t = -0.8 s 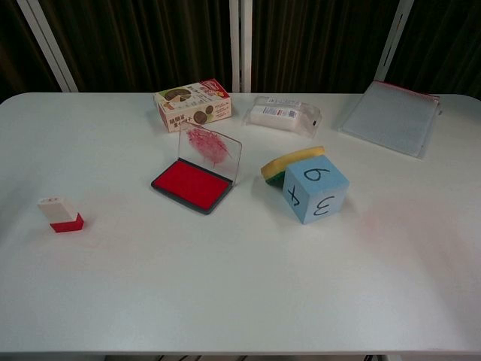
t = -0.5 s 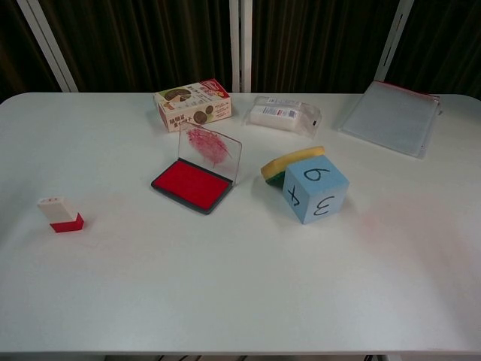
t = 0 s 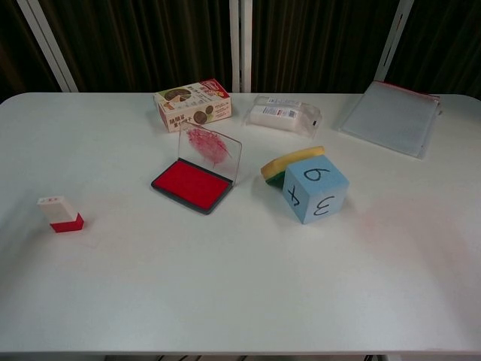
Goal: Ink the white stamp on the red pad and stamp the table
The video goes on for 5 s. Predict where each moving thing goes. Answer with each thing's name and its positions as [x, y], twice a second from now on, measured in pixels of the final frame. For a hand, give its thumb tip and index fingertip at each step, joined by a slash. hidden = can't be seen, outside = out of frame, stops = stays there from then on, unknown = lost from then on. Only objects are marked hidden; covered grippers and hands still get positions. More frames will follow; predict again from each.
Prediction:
white stamp with red base: [62, 214] [62, 214] [62, 214] [62, 214] [62, 213] [62, 212] [65, 201] [88, 165] [148, 156] [172, 165] [182, 170]
black five-fingered robot hand: outside [0, 184]/[12, 120] [14, 238]/[28, 194] [44, 225]/[48, 192] [52, 219]/[47, 196] [58, 215]/[44, 201] [62, 205]/[40, 197] [83, 168]/[57, 163] [146, 158]/[126, 148] [171, 165]/[156, 152] [181, 171]/[167, 156]

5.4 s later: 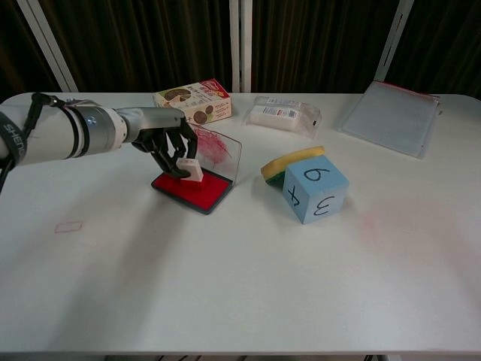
white stamp with red base: [189, 174] [190, 170] [123, 129] [44, 196] [59, 214] [60, 215] [61, 217] [64, 215] [66, 216] [62, 222] [61, 223]
black five-fingered robot hand: [189, 174]/[174, 159] [190, 171]/[175, 156] [119, 131]/[96, 117] [40, 199]/[9, 193] [54, 216]/[26, 209] [56, 218]/[34, 211] [55, 216]/[41, 211] [52, 211]/[48, 212] [44, 210]/[49, 216] [38, 211]/[45, 215] [8, 173]/[14, 163]

